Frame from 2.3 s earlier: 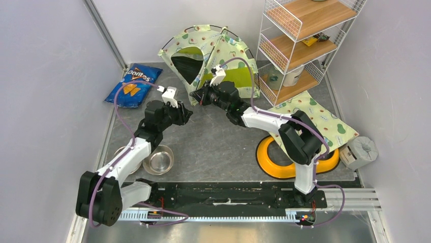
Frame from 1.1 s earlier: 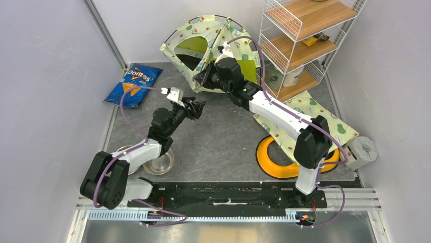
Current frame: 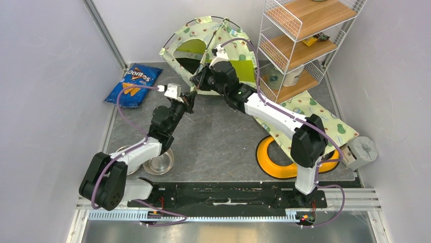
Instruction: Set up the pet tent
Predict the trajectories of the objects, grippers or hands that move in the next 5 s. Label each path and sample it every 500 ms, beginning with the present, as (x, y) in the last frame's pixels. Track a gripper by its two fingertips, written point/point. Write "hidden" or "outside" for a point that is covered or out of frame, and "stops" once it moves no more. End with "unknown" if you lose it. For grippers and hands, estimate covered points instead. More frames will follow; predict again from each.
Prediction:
green patterned pet tent: (209, 56) (209, 63) (209, 75) (211, 95) (211, 95) (198, 92) (197, 89) (209, 89) stops
robot's left gripper: (196, 91)/(196, 91) (193, 99)/(193, 99) (185, 108)/(188, 109) (167, 108)/(183, 110) (160, 99)/(178, 99) (158, 103)/(175, 103) (156, 95)/(174, 95) (164, 96)/(182, 98) stops
robot's right gripper: (193, 78)/(193, 78) (190, 86)/(190, 86) (198, 107)/(202, 105) (209, 114)/(223, 110) (204, 106)/(217, 102) (205, 101)/(205, 101) (216, 91)/(216, 91) (230, 96)/(246, 89) (258, 129)/(274, 122) (266, 134)/(277, 126) (271, 123)/(271, 123)

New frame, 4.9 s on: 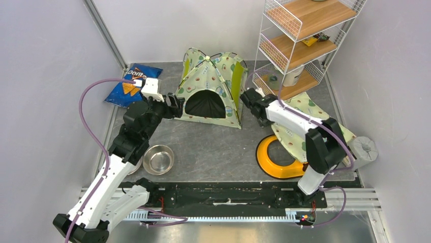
green patterned cushion mat: (308, 128) (274, 136) (251, 138) (261, 159) (261, 159) (257, 157) (241, 154) (219, 160) (206, 164) (204, 163) (200, 150)
robot's left gripper: (166, 95)/(183, 97) (182, 103)/(196, 106) (199, 112)/(210, 114) (208, 129)/(219, 131) (224, 138)/(233, 141) (235, 140)/(235, 140) (210, 135)/(210, 135) (181, 148)/(181, 148) (179, 150)/(179, 150) (178, 151)/(178, 151) (186, 131)/(186, 131)
robot's right gripper: (271, 123)/(271, 123) (241, 113)/(241, 113) (219, 108)/(229, 112) (257, 115)/(276, 120) (266, 125)/(285, 131) (266, 127)/(285, 132) (258, 128)/(276, 132) (239, 143)/(255, 144) (232, 152)/(243, 151) (230, 155)/(230, 155) (209, 131)/(209, 131)

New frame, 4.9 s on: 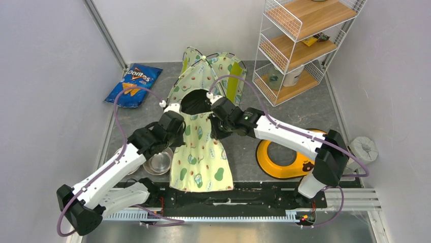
green patterned pet tent: (207, 88) (207, 88) (210, 85) (212, 83) stops
green patterned cushion mat: (200, 153) (201, 142) (202, 134) (202, 128) (200, 127) (197, 129) (195, 130) (192, 125) (196, 119) (204, 118) (205, 117)
robot's left gripper: (182, 138)/(182, 138) (193, 120)/(193, 120) (200, 114)/(200, 114) (205, 113)/(205, 113) (198, 103)/(202, 103) (184, 104)/(197, 103) (178, 106)/(192, 106) (186, 109)/(188, 109) (191, 104)/(193, 104) (196, 103)/(197, 103) (196, 103)/(196, 102)
robot's right gripper: (212, 136)/(212, 136) (208, 122)/(208, 122) (212, 115)/(212, 115) (216, 117)/(216, 117) (215, 110)/(215, 110) (210, 105)/(228, 103) (217, 133)/(233, 130) (212, 128)/(212, 128) (212, 111)/(212, 111) (214, 110)/(227, 107) (212, 131)/(226, 127)

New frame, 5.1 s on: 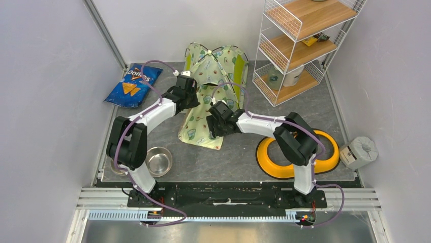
green patterned cushion mat: (205, 117) (203, 114) (207, 108) (206, 107) (208, 100) (210, 101) (211, 101) (211, 101) (211, 101) (211, 101) (218, 103)
robot's left gripper: (196, 103)/(196, 102) (192, 103)/(200, 102) (183, 104)/(197, 103) (187, 111)/(187, 111) (197, 97)/(197, 97) (193, 100)/(203, 99) (178, 84)/(190, 85) (186, 90)/(186, 90) (172, 85)/(181, 87) (179, 88)/(184, 90) (185, 95)/(185, 95)
robot's right gripper: (213, 136)/(224, 133) (220, 127)/(220, 127) (225, 112)/(225, 112) (226, 111)/(226, 111) (223, 103)/(223, 103) (224, 97)/(227, 97) (217, 96)/(231, 96) (212, 115)/(225, 112) (204, 115)/(217, 110) (196, 120)/(210, 113) (196, 114)/(210, 108)

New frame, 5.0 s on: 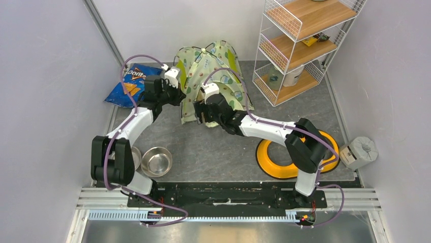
robot's right gripper: (196, 114)/(210, 108) (203, 108)/(203, 108) (197, 103)/(206, 101) (216, 105)/(231, 107) (226, 112)/(236, 116) (224, 100)/(224, 100) (224, 104)/(237, 108) (220, 108)/(231, 114) (222, 104)/(222, 104) (228, 98)/(228, 98) (223, 99)/(238, 101)

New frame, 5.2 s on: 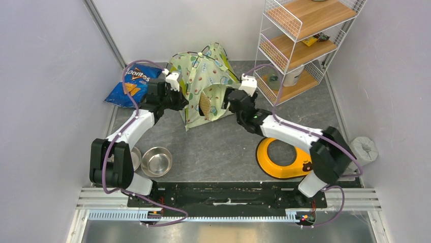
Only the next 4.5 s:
green patterned pet tent: (206, 85) (206, 85) (207, 85) (207, 85) (207, 85) (207, 85) (204, 87) (200, 88) stops
robot's right gripper: (226, 99)/(243, 101) (209, 122)/(222, 117) (207, 110)/(207, 110) (204, 112)/(210, 110) (207, 111)/(211, 110) (201, 105)/(201, 105) (196, 108)/(202, 108) (223, 99)/(232, 99) (226, 104)/(235, 103) (221, 97)/(231, 97)

